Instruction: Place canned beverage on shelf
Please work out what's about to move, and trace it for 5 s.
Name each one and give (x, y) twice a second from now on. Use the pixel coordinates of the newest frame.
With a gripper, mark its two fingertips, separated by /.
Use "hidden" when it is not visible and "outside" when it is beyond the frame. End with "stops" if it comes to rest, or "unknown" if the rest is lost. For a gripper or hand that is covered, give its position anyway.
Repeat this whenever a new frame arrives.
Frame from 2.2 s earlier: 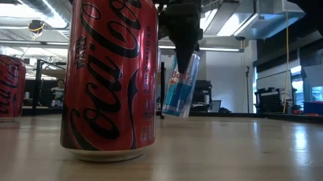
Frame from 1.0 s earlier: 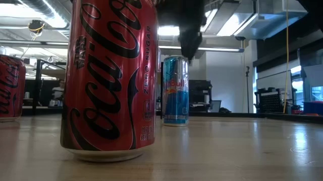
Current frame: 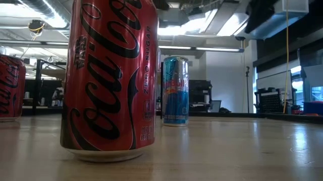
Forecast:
blue and silver Red Bull can: (176, 91) (176, 91) (176, 91) (175, 91) (175, 91) (173, 74) (169, 48) hidden hidden hidden hidden
robot's left gripper: (168, 28)/(170, 12) (181, 49)/(185, 34) (172, 60)/(176, 48) (179, 68)/(183, 57) (178, 82)/(181, 72) (179, 74)/(181, 65) (152, 30)/(154, 19) (127, 24)/(129, 15) (122, 29)/(123, 22) (131, 41)/(133, 35) (133, 47)/(134, 42)
robot's right gripper: (258, 15)/(248, 33) (264, 33)/(255, 50) (264, 33)/(255, 51) (266, 32)/(258, 51) (265, 32)/(257, 51) (264, 33)/(257, 52) (262, 32)/(254, 50) (223, 36)/(225, 52) (208, 29)/(213, 47) stops

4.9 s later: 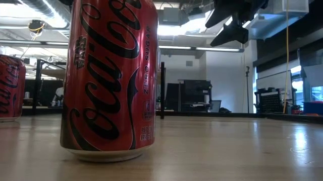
robot's left gripper: (133, 47)/(134, 42) (133, 47)/(135, 42) (133, 49)/(135, 44) (132, 47)/(134, 40) (126, 31)/(128, 24) (121, 11)/outside (123, 1)/outside outside outside outside (76, 17)/outside
robot's right gripper: (207, 29)/(212, 46) (206, 30)/(211, 46) (206, 30)/(211, 46) (206, 30)/(211, 46) (206, 30)/(211, 46) (206, 30)/(211, 46) (208, 29)/(211, 45) (214, 23)/(213, 43) (217, 23)/(215, 44) (217, 24)/(215, 44) (214, 27)/(214, 45)

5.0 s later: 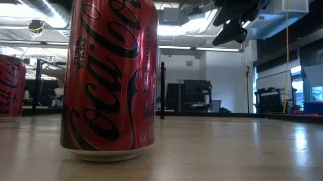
red Coca-Cola can: (7, 88) (7, 88) (7, 88) (7, 88) (6, 88) (23, 60) (48, 32) (75, 9) hidden hidden hidden
robot's left gripper: (76, 17)/outside (31, 36)/(44, 26) (12, 56)/(24, 49) outside/(9, 67) (2, 73)/(4, 67) (22, 51)/(23, 41) (48, 23)/(50, 10) (71, 8)/outside (92, 1)/outside outside outside
robot's right gripper: (214, 27)/(214, 45) (214, 27)/(214, 45) (215, 28)/(214, 45) (215, 28)/(214, 45) (214, 29)/(213, 45) (215, 30)/(212, 45) (215, 30)/(212, 45) (215, 30)/(212, 45) (215, 29)/(213, 45) outside/(189, 17) outside

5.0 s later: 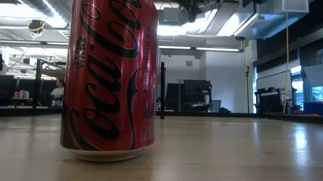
robot's left gripper: outside outside outside outside (108, 8)/outside (111, 33)/(113, 27) (115, 47)/(117, 41) (117, 52)/(118, 45) (117, 53)/(120, 46) (117, 39)/(120, 31) (121, 24)/(123, 11)
robot's right gripper: outside outside outside outside (168, 11)/(169, 13) (174, 26)/(174, 27) (179, 35)/(180, 37) stops

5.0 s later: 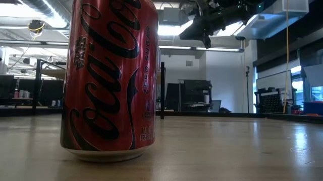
red Coca-Cola can: (110, 75) (110, 75) (110, 75) (110, 75) (110, 75) (110, 75) (110, 75) (109, 75) (104, 54) (99, 26) (97, 14)
robot's left gripper: (121, 24)/(123, 11) (127, 13)/outside outside outside outside outside (149, 22)/outside (136, 54)/outside (136, 52)/(124, 3) outside (103, 7)/outside
robot's right gripper: (180, 37)/(180, 38) (176, 29)/(178, 35) (173, 11)/(176, 28) outside/(187, 12) outside/(203, 10) outside/(229, 14) outside/(242, 22) outside/(244, 26) outside/(244, 27) outside/(237, 23) outside/(194, 30)

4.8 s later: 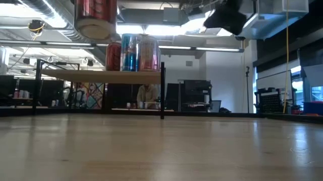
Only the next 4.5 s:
red Coca-Cola can: (96, 10) (98, 20) (99, 33) (97, 41) (102, 45) (107, 49) (110, 52) stops
robot's left gripper: outside (104, 17)/(104, 4) (104, 32)/(106, 22) (101, 37)/(104, 28) (110, 45)/(113, 38) (114, 50)/(116, 43) (115, 49)/(117, 41) (114, 44)/(117, 38) (111, 28)/(115, 19) (121, 2)/outside
robot's right gripper: outside/(208, 25) (179, 20)/(185, 43) (180, 28)/(184, 47) (188, 24)/(190, 42) (194, 31)/(196, 48) (194, 32)/(196, 49) (194, 32)/(196, 49) (194, 32)/(196, 49) (194, 31)/(196, 49) (187, 22)/(189, 41)

